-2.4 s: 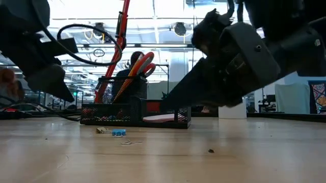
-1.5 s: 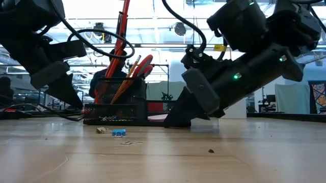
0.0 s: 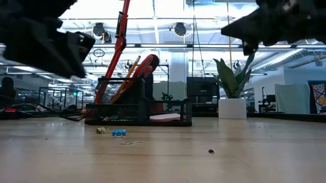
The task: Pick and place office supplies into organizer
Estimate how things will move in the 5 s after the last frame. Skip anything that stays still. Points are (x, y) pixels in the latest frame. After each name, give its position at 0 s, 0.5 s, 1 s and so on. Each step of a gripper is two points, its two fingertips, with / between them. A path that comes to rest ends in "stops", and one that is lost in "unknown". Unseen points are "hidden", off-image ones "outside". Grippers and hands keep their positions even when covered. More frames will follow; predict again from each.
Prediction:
black mesh desk organizer: (135, 106) (135, 106) (135, 106) (134, 105) (132, 106) (131, 106) (131, 105) (128, 105) (125, 105) stops
robot's left gripper: (85, 75)/(73, 74) (102, 102)/(84, 105) (110, 133)/(84, 138) (101, 139)/(85, 142) (98, 138)/(80, 140) (102, 136)/(83, 139) (106, 133)/(92, 136) (106, 130)/(93, 133) (109, 59)/(89, 49) outside (78, 63)/(64, 41)
robot's right gripper: (220, 29)/(220, 29) (228, 33)/(228, 33) (228, 33)/(228, 33) (228, 33)/(228, 33) (228, 33)/(228, 33) (228, 32)/(228, 32) (228, 30)/(227, 30) (228, 29)/(228, 30) (228, 28)/(228, 28) stops

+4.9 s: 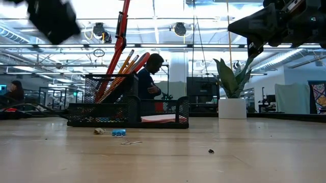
gold binder clip: (100, 131) (103, 131) (105, 131) (106, 131) (107, 131) (107, 131) (107, 131) (108, 131) (108, 131) (108, 131) (104, 111)
robot's left gripper: (83, 26)/outside (87, 130)/(80, 133) (94, 137)/(79, 147) (97, 136)/(84, 141) (101, 126)/(90, 129) (109, 119)/(99, 120) (107, 114)/(88, 115) (115, 113)/(100, 113) (115, 130)/(103, 135) (112, 134)/(102, 138) (105, 133)/(101, 134)

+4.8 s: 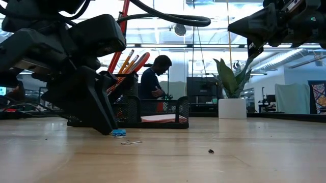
gold binder clip: (109, 131) (97, 82) (92, 68) (97, 93) (99, 101) (97, 110) (96, 115) (95, 119) stops
robot's left gripper: (108, 136)/(104, 138) (94, 92)/(87, 90) (93, 66)/(90, 66) (95, 90)/(93, 93) (98, 100)/(96, 103) (98, 108)/(95, 111) (100, 106)/(94, 114) (103, 86)/(98, 90) (103, 51)/(91, 50) (101, 81)/(73, 86) (116, 114)/(88, 120)

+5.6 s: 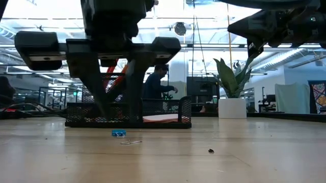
blue binder clip: (119, 133) (119, 133) (117, 133) (128, 112) (127, 92) (110, 83) (106, 95) (104, 107) (102, 113) (101, 115) (100, 118)
robot's left gripper: (135, 114)/(110, 119) (130, 134)/(103, 137) (122, 139)/(111, 140) (128, 132)/(119, 134) (126, 56)/(121, 60) (111, 67)/(108, 71) (109, 92)/(107, 97) (110, 96)/(107, 101) (106, 106)/(102, 111) (105, 110)/(101, 115) (105, 111)/(101, 116)

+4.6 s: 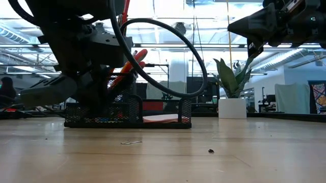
robot's left gripper: (105, 111)/(101, 115) (106, 110)/(101, 116) (108, 103)/(100, 112) (118, 62)/(113, 70) outside outside outside outside (64, 8)/(64, 8) (65, 20)/(65, 20) (65, 30)/(65, 30)
robot's right gripper: (228, 26)/(228, 26) (228, 26)/(228, 26) (228, 26)/(228, 26) (228, 26)/(228, 26) (230, 22)/(230, 23) (210, 19)/(210, 19) outside outside (247, 16)/(247, 16) (248, 29)/(248, 29) (249, 32)/(249, 32)

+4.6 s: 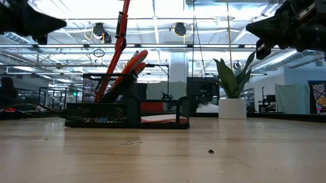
robot's left gripper: (65, 22)/(65, 22) (64, 32)/(64, 32) (72, 41)/(72, 41) (81, 49)/(80, 48) stops

